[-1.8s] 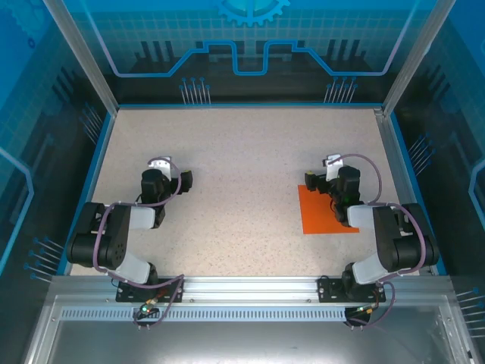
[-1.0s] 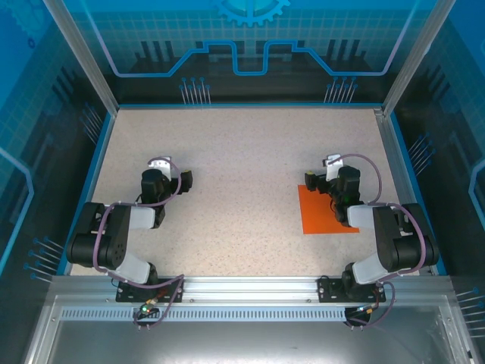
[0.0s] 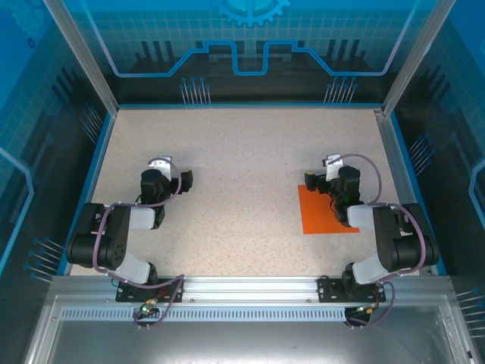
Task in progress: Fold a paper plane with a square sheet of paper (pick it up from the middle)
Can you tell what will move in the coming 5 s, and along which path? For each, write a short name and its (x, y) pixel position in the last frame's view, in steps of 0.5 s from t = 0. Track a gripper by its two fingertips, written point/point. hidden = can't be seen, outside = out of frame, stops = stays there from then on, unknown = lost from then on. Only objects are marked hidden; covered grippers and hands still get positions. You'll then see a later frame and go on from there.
orange square paper sheet: (327, 209) (327, 209) (327, 209) (327, 209) (327, 209) (327, 209) (327, 209) (327, 209) (325, 208) (307, 206) (289, 205)
robot's left gripper: (162, 170)/(186, 171) (162, 171)/(186, 171) (162, 171)/(186, 171) (162, 171)/(186, 171) (162, 170)/(186, 171) (154, 161)/(180, 161) (150, 171)/(174, 165) (163, 177)/(183, 167) (190, 187)/(208, 181) stops
robot's right gripper: (310, 172)/(335, 167) (310, 172)/(335, 167) (310, 172)/(335, 167) (310, 172)/(335, 167) (310, 172)/(335, 167) (310, 172)/(335, 167) (310, 157)/(336, 154) (309, 183)/(328, 193) (301, 197)/(322, 205) (277, 203)/(298, 208) (253, 195)/(276, 195)

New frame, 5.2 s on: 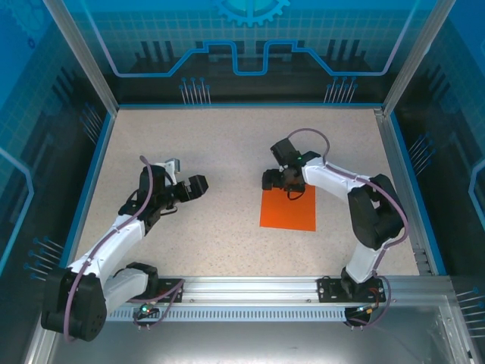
orange square paper sheet: (289, 205) (283, 205) (274, 205) (274, 205) (271, 205) stops
robot's left gripper: (185, 187)/(205, 181) (181, 188)/(202, 181) (199, 197)/(218, 191) (206, 198)/(225, 194) (205, 196)/(224, 193) (203, 196)/(224, 193) (202, 194)/(222, 192) stops
robot's right gripper: (268, 186)/(290, 187) (257, 197)/(277, 196) (254, 190)/(275, 189) (273, 207)/(294, 211) (266, 208)/(291, 208) (259, 207)/(285, 205) (254, 208)/(279, 206) (252, 209)/(275, 203) (252, 202)/(277, 199) stops

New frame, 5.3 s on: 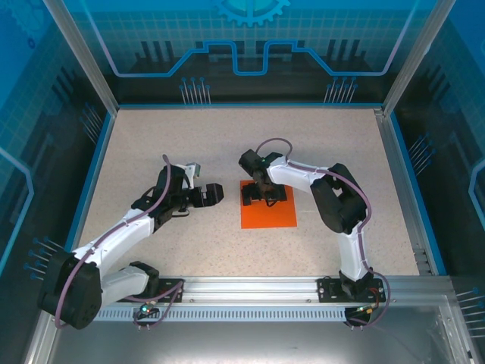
robot's left gripper: (200, 193)/(221, 191) (200, 194)/(221, 191) (201, 193)/(222, 191) (201, 194)/(222, 191) (202, 195)/(223, 192) (202, 204)/(223, 199) (203, 206)/(226, 201) (203, 204)/(226, 199) stops

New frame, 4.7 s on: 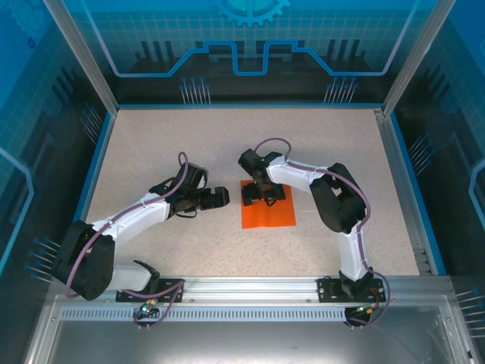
robot's right gripper: (251, 204)/(274, 200) (251, 203)/(273, 200) (253, 203)/(270, 200) (254, 202)/(269, 200) (254, 200)/(265, 198) (249, 194)/(259, 194) (246, 192)/(258, 192) (248, 203)/(271, 198) (249, 210)/(271, 202) (254, 207)/(266, 204) (251, 195)/(257, 195)

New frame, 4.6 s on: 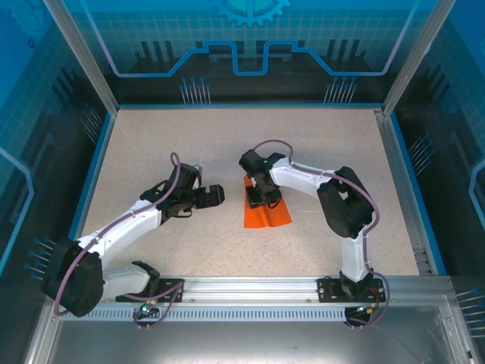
orange square paper sheet: (264, 202) (261, 201) (258, 200) (255, 200) stops
robot's left gripper: (195, 199)/(220, 195) (195, 198)/(219, 194) (195, 198)/(219, 194) (204, 200)/(227, 195) (224, 203)/(235, 198) (234, 201)/(243, 198) (240, 204)/(248, 200) (239, 203)/(246, 200) (228, 198)/(235, 195) stops
robot's right gripper: (255, 206)/(264, 204) (249, 192)/(255, 193) (256, 195)/(262, 199) (259, 200)/(269, 204) (254, 201)/(266, 205) (256, 204)/(269, 207) stops

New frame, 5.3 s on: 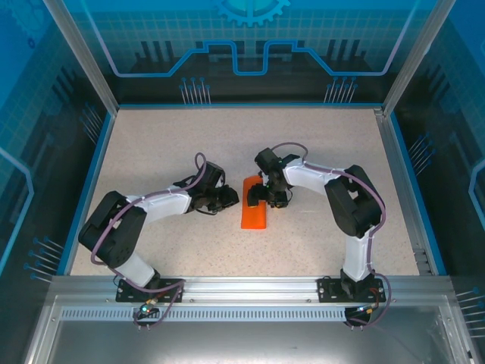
robot's left gripper: (233, 203)/(237, 201) (234, 201)/(238, 199) (244, 204)/(246, 203) (245, 205)/(247, 204) (245, 207)/(246, 206) (244, 208)/(246, 207) (237, 192)/(243, 189) (233, 195)/(240, 192) stops

